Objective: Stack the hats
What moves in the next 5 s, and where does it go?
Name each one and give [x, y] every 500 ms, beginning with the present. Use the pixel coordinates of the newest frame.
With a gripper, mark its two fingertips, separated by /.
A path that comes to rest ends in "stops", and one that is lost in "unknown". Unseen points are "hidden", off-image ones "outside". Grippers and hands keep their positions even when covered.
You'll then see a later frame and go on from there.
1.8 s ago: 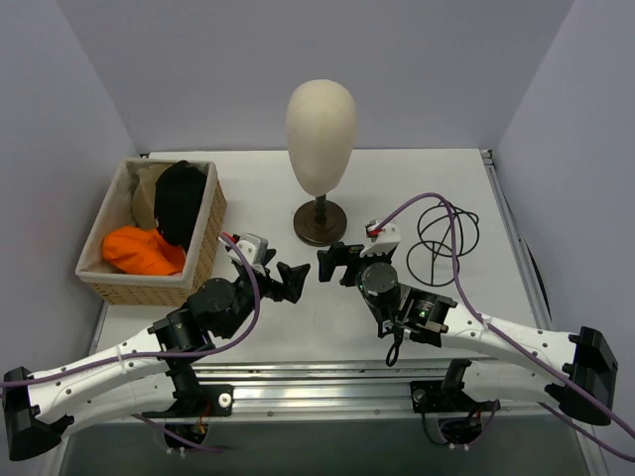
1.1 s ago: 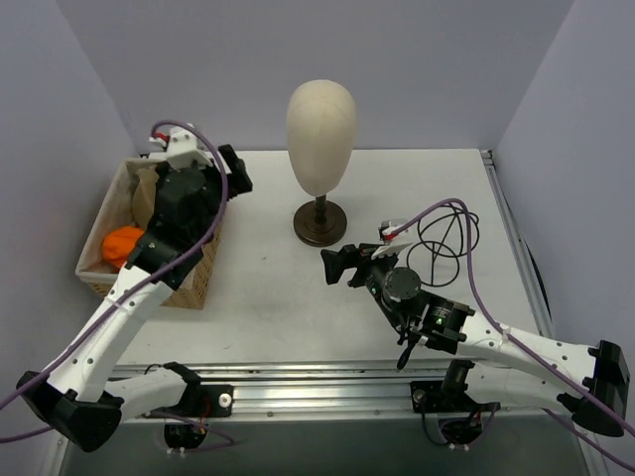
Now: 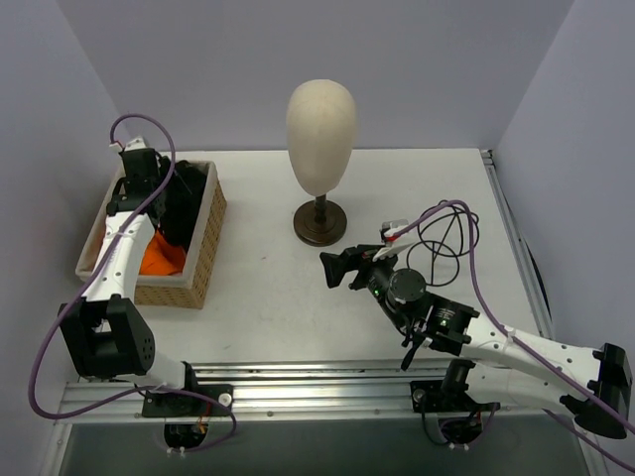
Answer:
black cap with gold letter: [180, 203] [177, 195] [174, 187] [203, 207] [235, 231] [222, 226] [220, 224] [221, 221] [213, 214] [224, 219] [229, 224]
robot's left gripper: [165, 201]/[184, 190] [173, 184]/[173, 184] [161, 159]/[161, 159] [195, 187]/[195, 187] [213, 206]/[213, 206] [209, 199]/[209, 199] [201, 197]/[201, 197] [195, 192]/[195, 192] [205, 188]/[205, 188] [212, 181]/[212, 181] [224, 198]/[224, 198]
robot's right gripper: [321, 254]/[358, 245] [322, 254]/[358, 245] [316, 254]/[351, 239] [315, 258]/[343, 228] [287, 278]/[312, 243] [274, 281]/[297, 247] [265, 288]/[283, 253] [258, 284]/[274, 245] [248, 271]/[257, 245] [270, 274]/[277, 252] [278, 275]/[283, 255]

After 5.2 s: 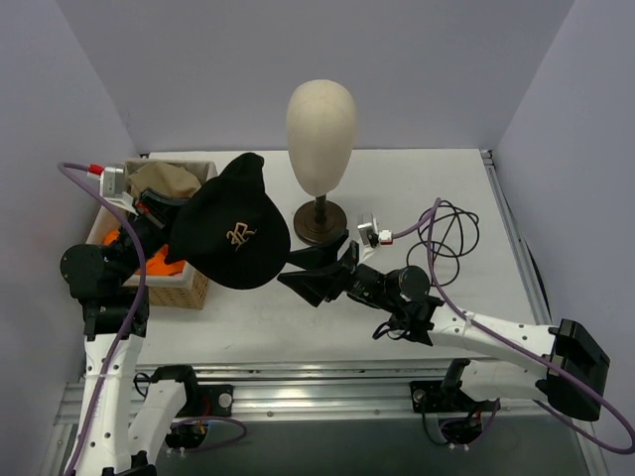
black cap with gold letter: [230, 225] [239, 229] [255, 220] [273, 151] [291, 105] [309, 90] [327, 76] [325, 89] [320, 113] [322, 122] [324, 123]
robot's left gripper: [226, 201]/[226, 201] [229, 207]/[229, 207] [231, 210]/[231, 210] [232, 131]/[232, 132] [217, 103]/[240, 97] [238, 131]/[260, 125] [285, 125]/[306, 123] [289, 132]/[311, 129] [292, 144]/[312, 141] [296, 147]/[313, 145] [297, 145]/[314, 144]
robot's right gripper: [278, 274]/[283, 255] [283, 268]/[287, 253] [285, 260]/[285, 256] [297, 192]/[300, 188] [310, 57]/[314, 56] [309, 78]/[312, 79] [338, 98]/[341, 99] [340, 115]/[342, 117] [334, 138]/[336, 140] [333, 150]/[338, 156] [342, 148]/[353, 158]

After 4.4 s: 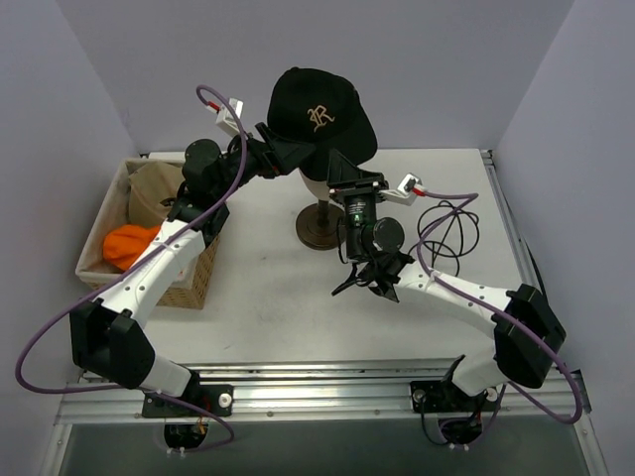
robot's left gripper: [295, 148]/[313, 145] [297, 145]/[314, 144] [297, 144]/[313, 143] [296, 156]/[312, 155] [302, 156]/[313, 157] [314, 161]/[318, 162] [315, 159]/[315, 159] [314, 158]/[314, 158] [303, 157]/[303, 157] [303, 163]/[303, 163] [302, 163]/[302, 163]
robot's right gripper: [333, 149]/[336, 153] [341, 148]/[352, 159] [339, 158]/[348, 164] [331, 163]/[333, 164] [329, 163]/[331, 164] [329, 166]/[337, 171] [351, 180]/[366, 187] [361, 181]/[381, 188] [384, 159]/[401, 172] [369, 152]/[380, 160] [364, 148]/[373, 154]

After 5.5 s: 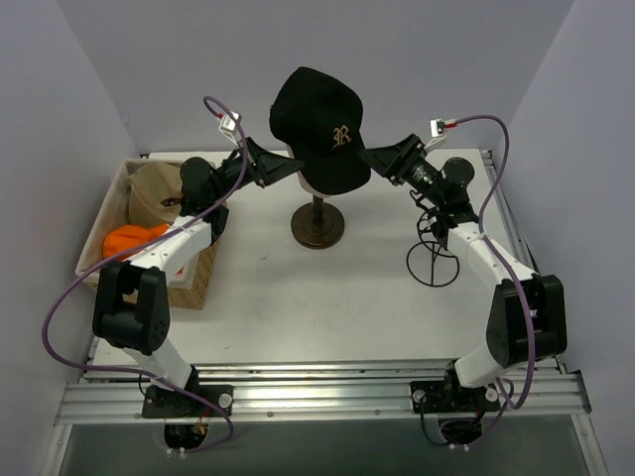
black cap with gold letter: [320, 130] [318, 127] [317, 127] [317, 128] [316, 131] [319, 127] [323, 125] [322, 124] [321, 121] [318, 117] [311, 117]
mannequin head on wooden stand: [319, 162] [316, 159] [316, 156] [316, 154] [316, 155] [319, 154] [319, 151] [319, 151] [319, 150] [317, 150] [313, 150]
robot's left gripper: [302, 162]/[302, 162] [297, 160]/[297, 160] [293, 158]/[293, 158] [290, 158]/[290, 158] [283, 169]/[286, 162] [288, 167]/[290, 165] [294, 153]/[294, 153] [292, 156]/[292, 156] [290, 150]/[290, 150] [288, 142]/[288, 142] [282, 146]/[282, 146]
robot's right gripper: [360, 152]/[368, 157] [365, 150]/[368, 152] [362, 151]/[365, 153] [360, 163]/[363, 165] [352, 170]/[354, 172] [353, 170]/[355, 171] [351, 173]/[353, 174] [353, 174]/[355, 174] [347, 170]/[358, 173] stops

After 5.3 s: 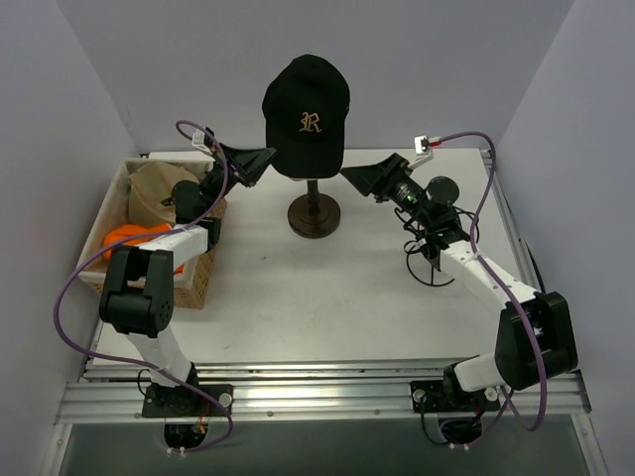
robot's left gripper: [275, 150]/[275, 150] [275, 155]/[275, 155] [275, 162]/[275, 162] [272, 173]/[266, 160] [222, 144]/[241, 131] [154, 186]/[181, 169] [131, 209]/[155, 193] [118, 245]/[138, 227] [122, 250]/[137, 238] [116, 251]/[136, 235] [141, 240]/[141, 240]
robot's right gripper: [343, 170]/[354, 172] [337, 171]/[347, 174] [335, 172]/[346, 174] [341, 168]/[355, 170] [357, 164]/[375, 165] [382, 201]/[403, 199] [377, 225]/[396, 220] [379, 230]/[398, 222] [378, 229]/[397, 222] [378, 227]/[397, 220] [382, 223]/[402, 217]

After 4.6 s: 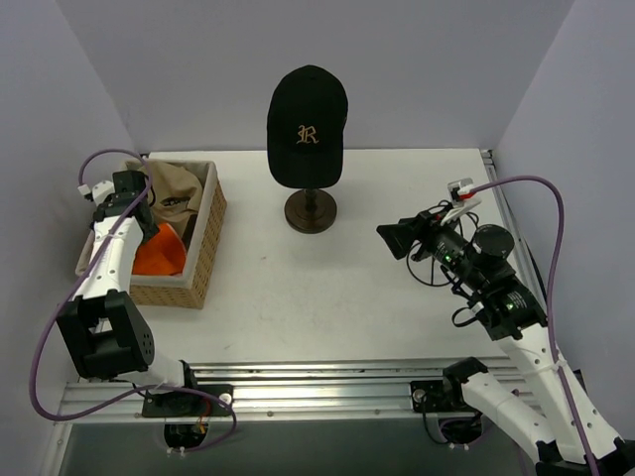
orange bucket hat: [144, 251] [144, 238] [192, 195] [177, 211] [161, 228] [145, 245] stops
pink hat: hidden [155, 254] [197, 217] [184, 229] [171, 243] [158, 256] [156, 258] [156, 258] [155, 258] [155, 260] hidden
robot's left gripper: [122, 255]/[141, 241] [139, 219]/[139, 219] [164, 181]/[164, 181] [153, 185]/[153, 185] [146, 193]/[146, 193] [132, 208]/[140, 204] [107, 216]/[126, 203] [136, 229]/[139, 227] [129, 217]/[129, 217] [131, 210]/[131, 210] [119, 206]/[133, 197]
robot's right gripper: [379, 227]/[398, 220] [383, 220]/[403, 214] [366, 195]/[386, 187] [352, 203]/[372, 193] [338, 210]/[359, 199] [348, 214]/[369, 200] [349, 220]/[370, 206] [351, 222]/[372, 207] [351, 223]/[373, 208] [350, 222]/[371, 209] [302, 244]/[323, 226]

